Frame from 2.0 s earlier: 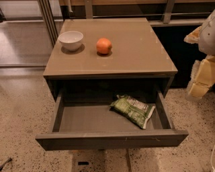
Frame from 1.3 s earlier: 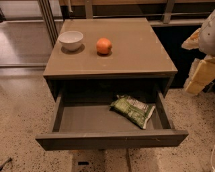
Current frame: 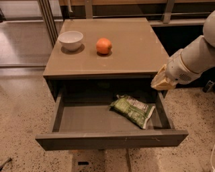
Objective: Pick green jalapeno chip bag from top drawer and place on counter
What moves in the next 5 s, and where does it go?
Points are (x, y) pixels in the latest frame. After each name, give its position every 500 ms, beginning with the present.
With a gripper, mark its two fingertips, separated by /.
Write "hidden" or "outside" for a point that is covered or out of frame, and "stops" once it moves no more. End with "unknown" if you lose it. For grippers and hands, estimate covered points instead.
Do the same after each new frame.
robot gripper: (152, 84)/(152, 87) (152, 85)/(152, 89) (148, 93)/(149, 96) (142, 101)/(143, 104) (135, 105)/(136, 108) (130, 105)/(131, 114) (129, 97)/(127, 123) (127, 96)/(125, 122) (127, 97)/(125, 123) (128, 98)/(125, 124) (127, 101)/(126, 119)

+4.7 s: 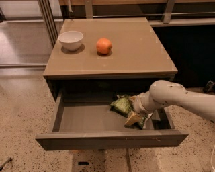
green jalapeno chip bag: (133, 111) (132, 111) (129, 109) (127, 106) (124, 104) (122, 92) (121, 91) (127, 76) (133, 61) (137, 53) (140, 52)
robot gripper: (129, 98)/(126, 125) (127, 102)/(126, 117) (126, 103)/(125, 112) (125, 101)/(124, 108) (124, 99)/(123, 105) (123, 87)/(122, 94) (123, 86)/(122, 94) (129, 70)/(128, 78) (136, 54)/(134, 63) (141, 46)/(139, 55) (144, 46)/(142, 54)

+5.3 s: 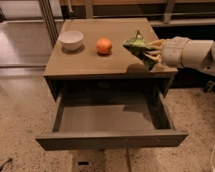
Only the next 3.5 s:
green jalapeno chip bag: (141, 51) (140, 49) (137, 49) (136, 50) (136, 50) (136, 50) (137, 54) (137, 56)
robot gripper: (145, 46)/(143, 54) (143, 44)/(141, 51) (140, 43)/(138, 50) (139, 44)/(137, 51) (139, 45)/(137, 52) (139, 45)/(137, 52) (140, 40)/(135, 57) (147, 26)/(135, 65)

